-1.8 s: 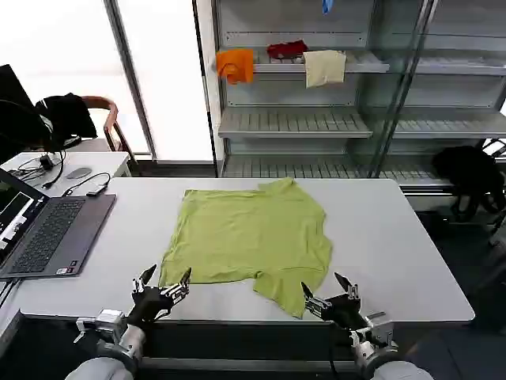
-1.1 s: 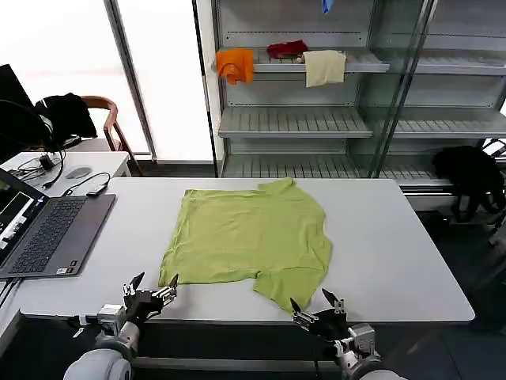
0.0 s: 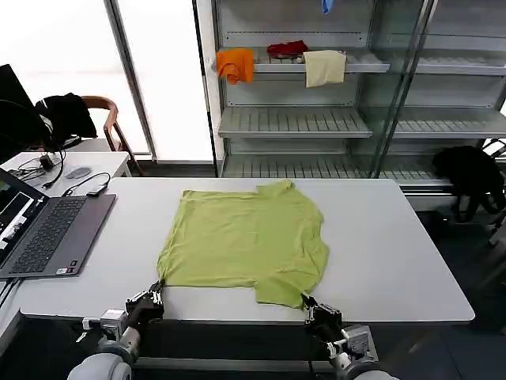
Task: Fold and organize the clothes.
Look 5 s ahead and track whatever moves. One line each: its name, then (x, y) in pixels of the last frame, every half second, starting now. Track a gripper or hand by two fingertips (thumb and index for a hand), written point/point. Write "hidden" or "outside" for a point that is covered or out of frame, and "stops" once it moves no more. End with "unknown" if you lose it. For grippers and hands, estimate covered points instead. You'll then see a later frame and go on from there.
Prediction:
green T-shirt: (247, 240) (247, 236) (247, 227) (247, 224) stops
robot's left gripper: (162, 279)/(162, 279) (165, 261)/(165, 261) (165, 240)/(165, 240) (165, 232)/(165, 232) (158, 230)/(181, 230) (156, 227)/(182, 227) (158, 227)/(184, 228) (158, 234)/(184, 236) (159, 236)/(185, 237) (172, 241)/(174, 241) (172, 245)/(172, 245)
robot's right gripper: (303, 284)/(303, 284) (304, 259)/(304, 259) (299, 235)/(299, 235) (296, 221)/(296, 221) (283, 216)/(307, 212) (288, 209)/(312, 205) (302, 207)/(327, 204) (311, 221)/(337, 218) (313, 235)/(326, 233) (314, 239)/(314, 239) (314, 241)/(314, 241)

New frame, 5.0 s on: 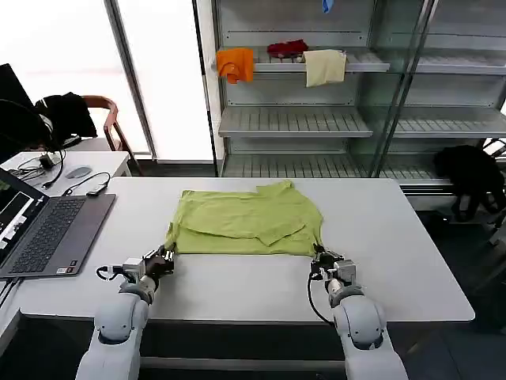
green T-shirt: (247, 222) (245, 234) (243, 246) (244, 260) (243, 262) stops
robot's left gripper: (172, 245)/(172, 245) (168, 250)/(168, 250) (157, 267)/(157, 267) (142, 285)/(171, 287) (128, 283)/(159, 284) (141, 249)/(169, 251) (157, 222)/(182, 225) (161, 219)/(185, 222) (163, 223)/(182, 224) (170, 224)/(181, 225) (177, 224)/(177, 224)
robot's right gripper: (314, 241)/(314, 241) (316, 249)/(316, 249) (321, 270)/(321, 270) (308, 291)/(333, 285) (313, 275)/(342, 269) (299, 235)/(326, 231) (285, 212)/(309, 210) (281, 206)/(304, 204) (283, 206)/(300, 204) (285, 211)/(285, 211) (280, 211)/(280, 211)

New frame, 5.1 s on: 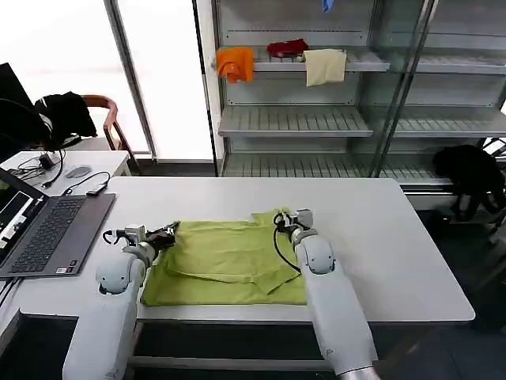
green T-shirt: (240, 263) (239, 262) (239, 264) (238, 271) (238, 274) stops
robot's left gripper: (177, 223)/(177, 223) (174, 219)/(174, 219) (170, 224)/(170, 224) (167, 237)/(167, 237) (169, 245)/(169, 245) (156, 247)/(181, 252) (149, 246)/(175, 251) (145, 257)/(172, 257) (145, 266)/(171, 264) (164, 268)/(166, 267) (168, 268)/(168, 268)
robot's right gripper: (279, 209)/(279, 209) (275, 204)/(275, 204) (289, 212)/(289, 212) (293, 237)/(293, 237) (299, 249)/(299, 249) (292, 258)/(318, 252) (307, 249)/(334, 243) (325, 222)/(354, 221) (326, 220)/(354, 219) (329, 219)/(358, 219) (330, 218)/(358, 218)

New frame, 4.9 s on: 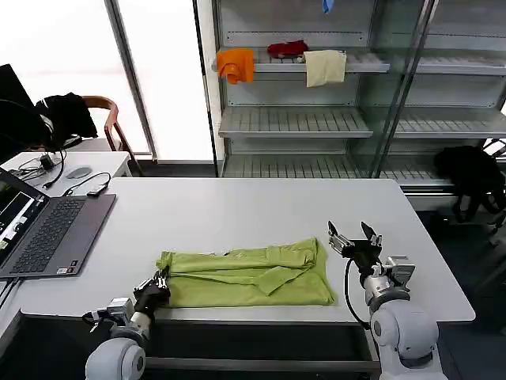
green T-shirt: (241, 278) (229, 275) (217, 272) (205, 268) (194, 264) (195, 266) (196, 268) stops
robot's left gripper: (168, 268)/(168, 268) (153, 257)/(153, 257) (106, 231)/(106, 231) (111, 217)/(112, 217) (178, 224)/(179, 224) (212, 239)/(213, 239) (210, 244)/(235, 255) (223, 247)/(249, 257) (175, 234)/(201, 239) (147, 249)/(173, 250) (156, 259)/(166, 259)
robot's right gripper: (330, 218)/(358, 218) (333, 219)/(361, 219) (329, 224)/(357, 221) (326, 235)/(353, 231) (326, 241)/(353, 237) (323, 241)/(349, 237) (314, 239)/(340, 233) (313, 239)/(340, 233) (310, 238)/(337, 232) (306, 238)/(333, 232) (305, 237)/(331, 231)

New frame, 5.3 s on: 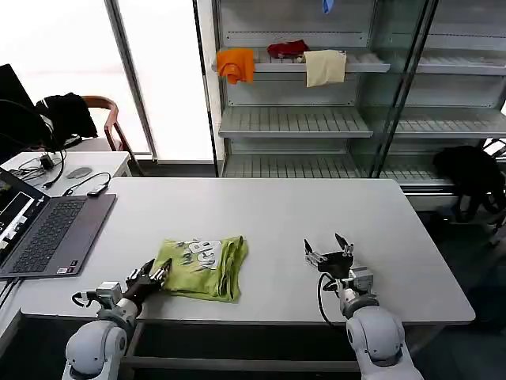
green T-shirt: (198, 269) (188, 266) (178, 264) (176, 261) (174, 258) (172, 255) (226, 259) (240, 260) (240, 260) (240, 260) (247, 262)
robot's left gripper: (163, 262)/(164, 262) (170, 260)/(171, 260) (146, 248)/(147, 248) (86, 213)/(86, 213) (98, 205)/(99, 205) (204, 237)/(205, 237) (251, 241)/(271, 256) (267, 236)/(292, 250) (210, 222)/(236, 230) (153, 222)/(180, 225) (132, 226)/(160, 227)
robot's right gripper: (305, 236)/(331, 231) (307, 237)/(333, 231) (312, 234)/(339, 229) (316, 235)/(342, 231) (331, 242)/(357, 239) (345, 244)/(372, 242) (336, 233)/(363, 230) (305, 231)/(332, 228) (269, 251)/(294, 249) (278, 259)/(278, 259) (284, 259)/(284, 259)

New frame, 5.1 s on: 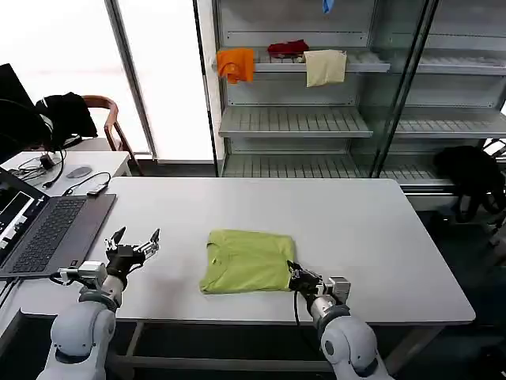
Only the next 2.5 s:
green T-shirt: (249, 262) (279, 264) stops
human hand: outside outside (493, 174)/(498, 183) (489, 174)/(495, 183) (485, 174)/(490, 182) (482, 174)/(488, 182)
robot's left gripper: (130, 227)/(159, 228) (127, 232)/(156, 233) (130, 235)/(158, 235) (141, 239)/(168, 238) (150, 240)/(177, 240) (151, 238)/(179, 238)
robot's right gripper: (287, 259)/(287, 259) (303, 258)/(329, 258) (324, 255)/(351, 252) (359, 254)/(389, 248) (372, 244)/(402, 237) (370, 243)/(400, 237)

